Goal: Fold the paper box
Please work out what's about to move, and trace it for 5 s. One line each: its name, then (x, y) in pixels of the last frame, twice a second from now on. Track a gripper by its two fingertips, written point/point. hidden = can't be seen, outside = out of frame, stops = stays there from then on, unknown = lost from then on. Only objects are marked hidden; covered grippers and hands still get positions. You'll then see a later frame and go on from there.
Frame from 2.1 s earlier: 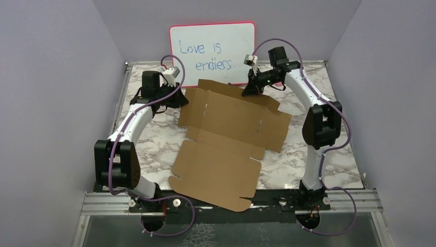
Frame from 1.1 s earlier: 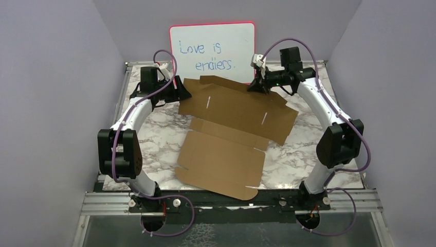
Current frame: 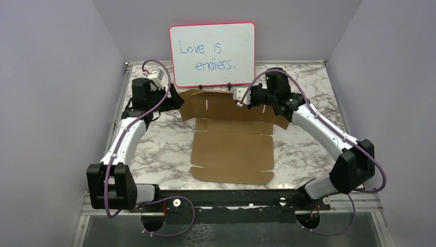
brown cardboard box: (233, 134) (232, 139) (232, 139) (232, 139) (232, 139) (233, 139) (236, 140) (240, 142) (242, 140) (237, 126) (232, 117)
robot's left gripper: (169, 102)/(183, 100) (169, 108)/(183, 107) (169, 105)/(182, 103) (164, 95)/(176, 91) (178, 100)/(186, 97) (187, 102)/(194, 100) (187, 105)/(193, 103) (186, 108)/(194, 106) (188, 106)/(198, 105) (175, 81)/(187, 81) (182, 85)/(189, 84)
robot's right gripper: (240, 93)/(240, 93) (240, 103)/(240, 103) (241, 103)/(241, 103) (241, 103)/(241, 103) (241, 104)/(241, 103) (242, 104)/(242, 103) (242, 108)/(241, 105) (242, 108)/(242, 106) (241, 101)/(240, 101) (236, 85)/(236, 84) (235, 86)/(235, 86)

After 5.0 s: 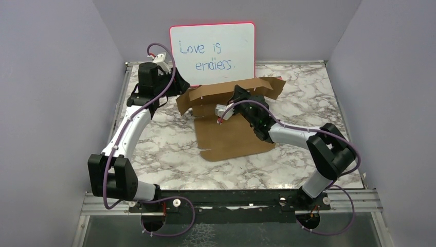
robot's left gripper: (182, 85)/(189, 84) (188, 88)/(193, 87) (198, 93)/(201, 92) (195, 95)/(200, 94) (186, 103)/(193, 100) (187, 110)/(193, 106) (198, 108)/(204, 105) (198, 105)/(205, 103) (174, 91)/(184, 89) (169, 100)/(180, 98) (177, 97)/(178, 96)

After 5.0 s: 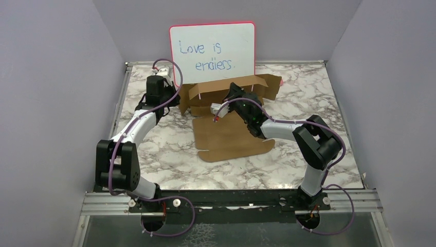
brown cardboard box: (232, 116) (230, 115) (235, 115) (237, 118) (237, 124) (235, 130) (237, 132) stops
robot's left gripper: (177, 97)/(178, 96) (182, 97)/(182, 97) (188, 106)/(188, 106) (190, 109)/(190, 109) (187, 106)/(187, 106) (187, 100)/(190, 100) (182, 92)/(188, 91) (199, 101)/(201, 101) (207, 99)/(209, 99) (202, 110)/(206, 110) (196, 120)/(203, 118)
robot's right gripper: (231, 84)/(231, 84) (230, 81)/(230, 81) (231, 80)/(231, 79) (232, 84)/(232, 83) (236, 91)/(236, 89) (239, 96)/(239, 95) (241, 99)/(241, 98) stops

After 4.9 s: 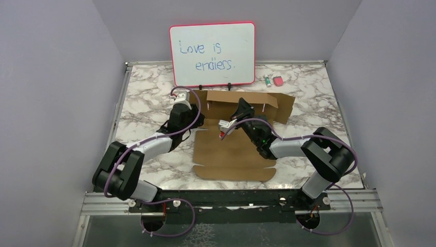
robot's left gripper: (196, 117)/(203, 115) (197, 123)/(204, 121) (210, 123)/(214, 122) (210, 122)/(214, 122) (204, 122)/(213, 121) (180, 116)/(190, 113) (164, 110)/(172, 105) (176, 101)/(184, 99) (192, 107)/(195, 107) (199, 115)/(202, 115) (199, 117)/(202, 117)

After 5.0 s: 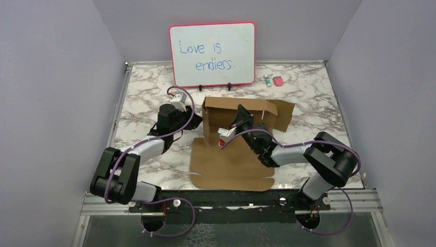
brown cardboard box: (236, 141) (237, 143) (237, 144) (237, 145) (236, 145) (234, 145) (234, 145) (233, 146) (232, 146) (230, 145) (227, 145)
robot's left gripper: (199, 117)/(202, 117) (198, 124)/(202, 125) (194, 127)/(202, 128) (195, 127)/(205, 131) (195, 123)/(206, 127) (197, 121)/(207, 125) (196, 119)/(207, 123) (202, 118)/(211, 121) (199, 118)/(206, 117) (197, 114)/(203, 113) (192, 112)/(199, 110)
robot's right gripper: (238, 106)/(238, 105) (236, 108)/(236, 108) (236, 112)/(236, 111) (236, 112)/(236, 112) (234, 113)/(234, 113) (234, 113)/(234, 113) (234, 113)/(234, 113) (232, 114)/(232, 114) (231, 115)/(231, 114) (230, 114)/(230, 114) (227, 114)/(227, 114)

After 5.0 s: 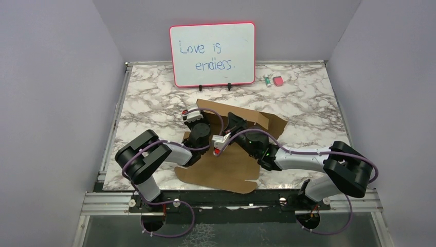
robot's left gripper: (192, 112)/(199, 110) (191, 114)/(198, 112) (188, 119)/(200, 115) (182, 128)/(198, 125) (183, 129)/(199, 128) (189, 117)/(202, 116) (192, 117)/(197, 117) (191, 116)/(195, 115) (190, 114)/(197, 112) (188, 120)/(196, 117) (182, 123)/(196, 119)
robot's right gripper: (227, 114)/(227, 114) (225, 115)/(226, 114) (224, 115)/(224, 115) (224, 115)/(224, 114) (223, 115)/(224, 114) (224, 115)/(224, 115) (224, 115)/(224, 115) (224, 115)/(224, 115) (224, 115)/(224, 115) (224, 118)/(225, 113) (232, 121)/(239, 108)

